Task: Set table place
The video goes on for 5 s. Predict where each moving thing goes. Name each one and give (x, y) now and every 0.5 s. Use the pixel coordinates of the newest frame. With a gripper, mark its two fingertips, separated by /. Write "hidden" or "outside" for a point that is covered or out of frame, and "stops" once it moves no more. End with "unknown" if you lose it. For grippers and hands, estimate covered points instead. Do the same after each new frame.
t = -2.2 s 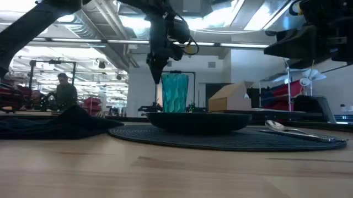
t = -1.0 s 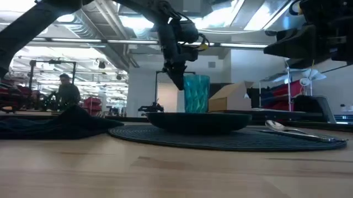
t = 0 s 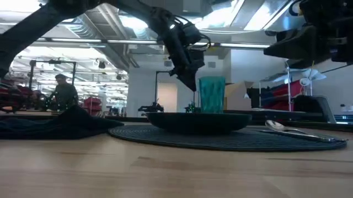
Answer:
teal textured plastic cup: (212, 100) (218, 100) (227, 100) (229, 100) (228, 100) (225, 100) (223, 100) (223, 100) (232, 99) (241, 99) (247, 99)
left gripper: (194, 91)/(196, 91) (203, 95)/(205, 93) (210, 96)/(211, 95) (204, 85)/(206, 85) (193, 75)/(195, 74) (190, 77)/(192, 76) stops
right gripper: (264, 52)/(264, 54) (264, 53)/(265, 55) (261, 53)/(261, 56) (251, 53)/(252, 55) (242, 56)/(244, 59) (237, 70)/(241, 73) (231, 79)/(237, 82) (227, 69)/(232, 73) (239, 79)/(242, 81) (249, 86)/(251, 87) (255, 85)/(257, 86)

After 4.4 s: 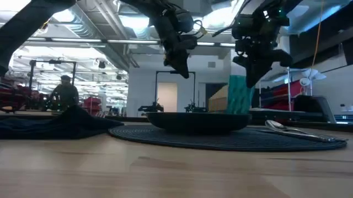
teal textured plastic cup: (240, 99) (246, 99) (251, 98) (257, 98) stops
left gripper: (187, 79)/(189, 78) (188, 78)/(189, 78) (188, 78)/(190, 77) (189, 78)/(191, 77) (189, 78)/(191, 77) (189, 78)/(191, 77) (190, 73)/(191, 73) (192, 52)/(194, 51) (207, 28)/(209, 26) (232, 2)/(233, 1) (244, 12)/(245, 10)
right gripper: (248, 86)/(250, 87) (254, 85)/(256, 86) (260, 84)/(262, 85) (266, 83)/(269, 84) (264, 84)/(270, 85) (263, 84)/(272, 86) (261, 82)/(273, 83) (260, 71)/(271, 69) (266, 64)/(272, 63) (270, 47)/(272, 48) (272, 35)/(274, 36)

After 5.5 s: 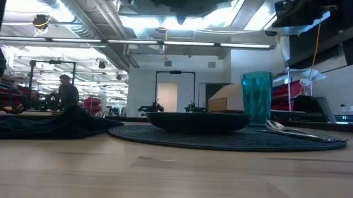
left gripper: (222, 1)/(223, 0) (176, 16)/(178, 14) (142, 34)/(142, 32) (120, 44)/(121, 41) (108, 44)/(108, 42) (101, 55)/(101, 53) (98, 69)/(98, 66) (101, 65)/(101, 63) stops
right gripper: (271, 25)/(272, 27) (266, 31)/(267, 33) (266, 34)/(267, 36) (272, 36)/(273, 38) (272, 42)/(273, 45) (271, 53)/(272, 55) (267, 81)/(268, 83) (267, 54)/(267, 56) (269, 58)/(270, 60) stops

